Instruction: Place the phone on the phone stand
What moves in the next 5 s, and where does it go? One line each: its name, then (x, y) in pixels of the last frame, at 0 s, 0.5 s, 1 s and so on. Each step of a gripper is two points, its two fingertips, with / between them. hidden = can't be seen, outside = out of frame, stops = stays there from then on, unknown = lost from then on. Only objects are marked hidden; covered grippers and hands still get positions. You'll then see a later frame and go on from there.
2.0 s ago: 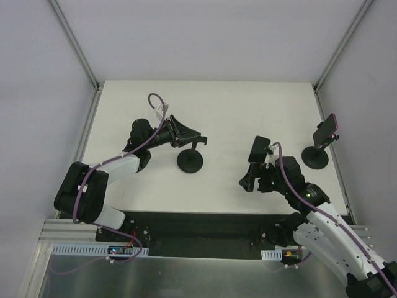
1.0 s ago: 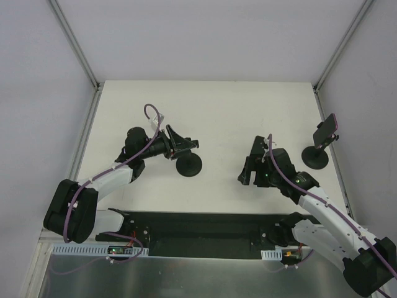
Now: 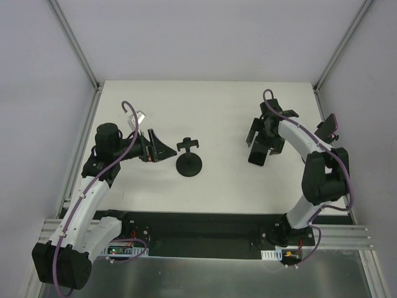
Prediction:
black smartphone: (259, 151) (259, 151) (259, 151) (259, 151) (251, 159) (244, 152) (242, 151) (245, 156) (244, 159) (203, 148) (160, 147)
robot's left gripper: (166, 150)/(177, 151) (170, 148)/(180, 151) (170, 147)/(181, 152) (164, 146)/(176, 151) (163, 144)/(175, 147) (202, 144)/(213, 149) (235, 139)/(249, 144) (245, 147)/(249, 148) (247, 150)/(249, 150) (208, 139)/(209, 139) (149, 136)/(151, 136)
robot's right gripper: (250, 146)/(270, 153) (249, 150)/(268, 156) (251, 152)/(266, 156) (251, 153)/(266, 157) (244, 159)/(258, 162) (235, 157)/(248, 157) (236, 158)/(247, 154) (238, 162)/(249, 158) (236, 166)/(249, 162) (236, 172)/(249, 166) (205, 161)/(217, 154)

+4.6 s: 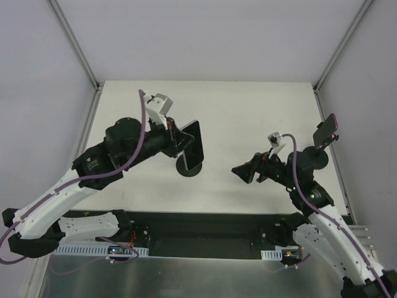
black smartphone: (192, 145) (149, 148) (191, 166) (211, 171) (210, 169) (174, 147) (147, 155) (152, 159) (162, 160) (197, 166) (215, 163)
black round-base phone stand: (189, 159) (189, 159) (189, 159) (189, 159) (189, 159) (189, 159) (189, 159) (188, 159) (188, 161) (187, 177) (187, 185)
robot's left gripper: (192, 135)/(193, 136) (148, 139)/(149, 140) (191, 158)/(192, 158) (215, 162)/(215, 163) (226, 162)/(227, 163) (180, 135)/(181, 135) (148, 142)/(149, 142) (152, 147)/(153, 148) (161, 148)/(163, 149) (206, 158)/(206, 160) (226, 158)/(226, 160)
robot's right gripper: (232, 169)/(244, 164) (195, 165)/(206, 156) (192, 180)/(193, 167) (207, 190)/(207, 189) (210, 190)/(210, 189) (211, 173)/(222, 162) (201, 152)/(208, 149) (191, 144)/(198, 141) (197, 142)/(198, 142) (199, 155)/(199, 155) (201, 162)/(201, 161)

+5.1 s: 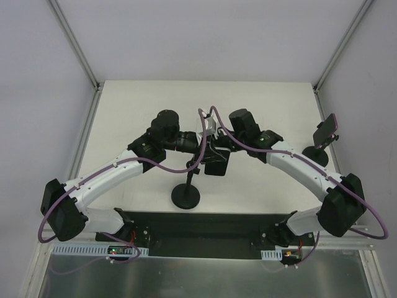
black smartphone: (217, 161) (210, 159) (197, 158) (196, 155) (192, 149) (192, 155) (190, 155) (190, 155) (204, 146) (244, 118) (295, 96)
black round-base phone stand: (188, 185) (188, 182) (190, 173) (196, 171) (194, 167) (190, 168) (190, 168) (190, 168) (203, 160) (239, 136) (288, 116)
robot's left gripper: (227, 156)/(227, 157) (219, 153)/(219, 155) (205, 148)/(206, 149) (203, 146)/(204, 147) (195, 141)/(196, 141) (197, 148)/(200, 151) (175, 142)/(189, 159) (153, 150)/(168, 169) (154, 153)/(169, 172) stops
robot's right gripper: (201, 161)/(201, 161) (202, 158)/(202, 157) (202, 154)/(203, 154) (211, 158)/(212, 158) (211, 175)/(225, 162) (216, 178)/(227, 165) (206, 164)/(214, 150) (191, 154)/(195, 139) (188, 151)/(188, 149) (219, 124)/(221, 122) (306, 91)/(308, 92)

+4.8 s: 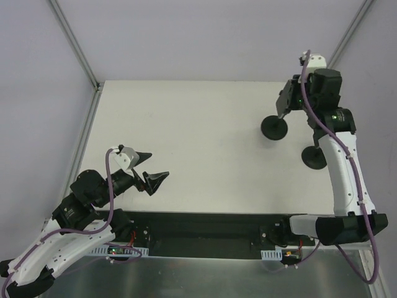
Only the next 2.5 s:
black smartphone: (284, 99) (309, 92) (319, 91) (319, 95) stops
black round-base phone stand: (277, 118) (301, 114) (309, 112) (310, 115) stops
robot's right gripper: (287, 95)/(289, 95) (309, 81)/(311, 81) (325, 84)/(327, 84) (324, 91)/(326, 91) (317, 86)/(341, 87) (287, 67)/(318, 65)

